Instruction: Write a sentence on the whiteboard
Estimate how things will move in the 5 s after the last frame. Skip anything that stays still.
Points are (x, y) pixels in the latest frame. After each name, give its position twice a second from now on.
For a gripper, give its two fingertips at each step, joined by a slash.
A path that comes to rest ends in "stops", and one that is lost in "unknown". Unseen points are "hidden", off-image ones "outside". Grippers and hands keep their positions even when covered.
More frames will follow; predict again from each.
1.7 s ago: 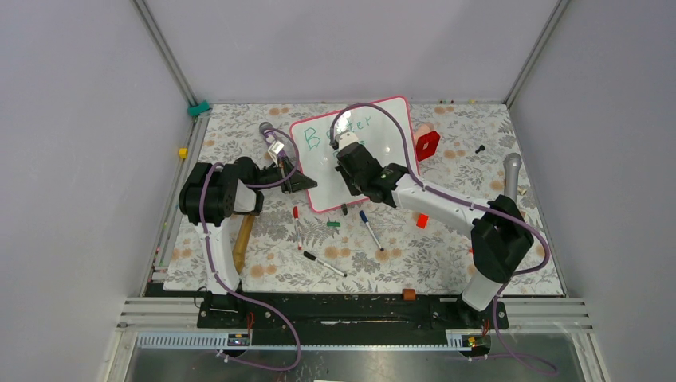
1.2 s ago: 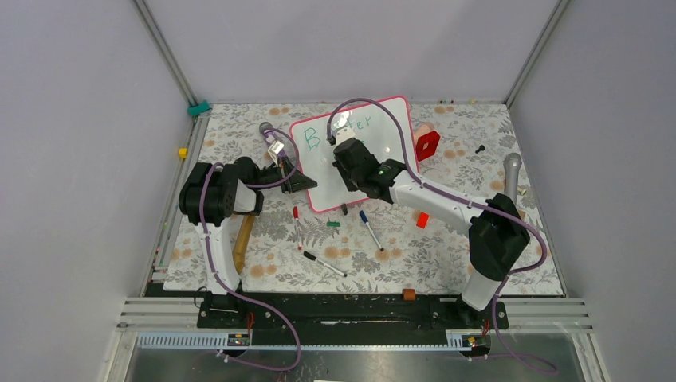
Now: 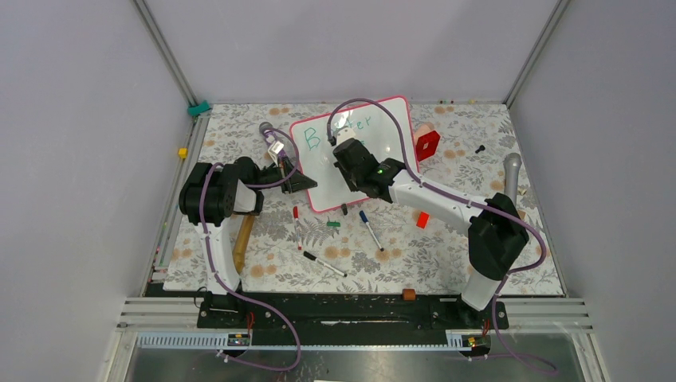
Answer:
green marker with white barrel: (337, 166) (338, 168) (341, 168) (343, 165) (344, 163) stops

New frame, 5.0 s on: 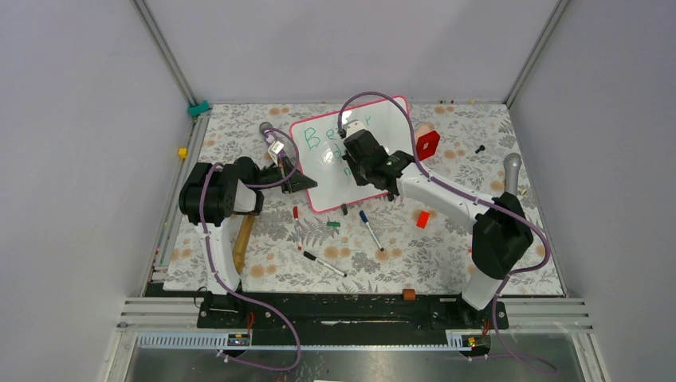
green marker with white barrel: (346, 159) (348, 161) (355, 159) (365, 154) (360, 155) stops
robot's right gripper: (360, 173)/(363, 172) (365, 176)/(367, 175) (367, 175)/(369, 174) (375, 165)/(378, 164) stops

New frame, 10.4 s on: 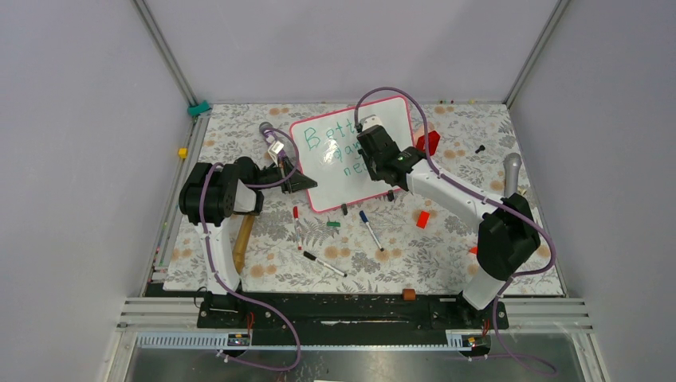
green marker with white barrel: (362, 153) (362, 152) (371, 149) (377, 147) (380, 147) (387, 147) (390, 152) (388, 162) stops
robot's left gripper: (317, 183)/(317, 183) (317, 183)/(317, 183) (317, 183)/(317, 183) (317, 185)/(317, 187) (317, 193)/(318, 198) (313, 199)/(315, 203) (307, 192)/(312, 197) (279, 179)/(287, 180) (281, 186)/(291, 191) (291, 213)/(297, 219) (294, 214)/(311, 231)
robot's right gripper: (378, 168)/(380, 167) (378, 167)/(381, 166) (380, 165)/(382, 164) (388, 154)/(390, 153) (386, 158)/(389, 157) (391, 157)/(394, 157) (393, 159)/(395, 158) (389, 161)/(391, 160) stops

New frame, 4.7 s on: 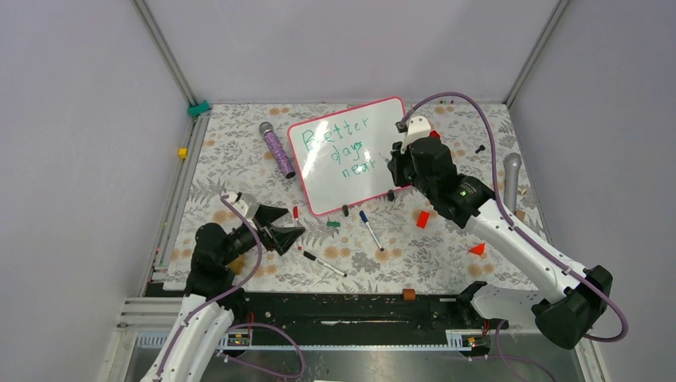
green marker with white barrel: (390, 165) (392, 166) (393, 168) (395, 167) (403, 165) (406, 165) (408, 165) (409, 165) (409, 167) (410, 171) (410, 175)
robot's left gripper: (289, 211)/(304, 227) (295, 215)/(314, 230) (276, 209)/(304, 211) (302, 218)/(328, 231) (320, 224)/(334, 238) (328, 218)/(340, 234) (330, 217)/(340, 231) (336, 223)/(338, 226) (328, 225)/(336, 233) (325, 225)/(332, 231) (331, 228)/(332, 228)
robot's right gripper: (390, 164)/(393, 163) (393, 165)/(396, 165) (393, 169)/(396, 168) (392, 169)/(395, 168) (405, 163)/(408, 163) (405, 164)/(408, 164) (406, 164)/(409, 164) (409, 163)/(412, 163) (410, 167)/(412, 167) (411, 171)/(413, 171) (410, 175)/(413, 174)

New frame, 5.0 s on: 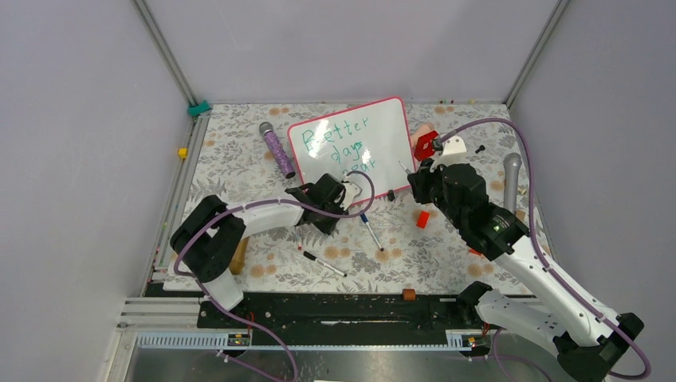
green marker with white barrel: (410, 175) (420, 195) (407, 215) (393, 220) (387, 218) (396, 217) (389, 213) (378, 210) (373, 215) (367, 213) (364, 211)
green marker cap: hidden hidden (359, 223) (361, 224) (363, 226) (354, 202) (341, 188) (342, 197) stops
robot's left gripper: (331, 228)/(332, 228) (346, 202)/(346, 203) (353, 224)/(353, 225) (362, 223)/(362, 224) (363, 225)/(364, 227) (354, 205)/(355, 206) (334, 189)/(334, 189) (339, 194)/(339, 193) stops
robot's right gripper: (410, 175)/(413, 175) (422, 195)/(424, 194) (406, 224)/(408, 223) (390, 220)/(392, 220) (383, 219)/(386, 218) (401, 216)/(404, 216) (389, 213)/(391, 212) (380, 212)/(382, 211) (374, 216)/(376, 215) (370, 214)/(371, 213) (367, 211)/(369, 210)

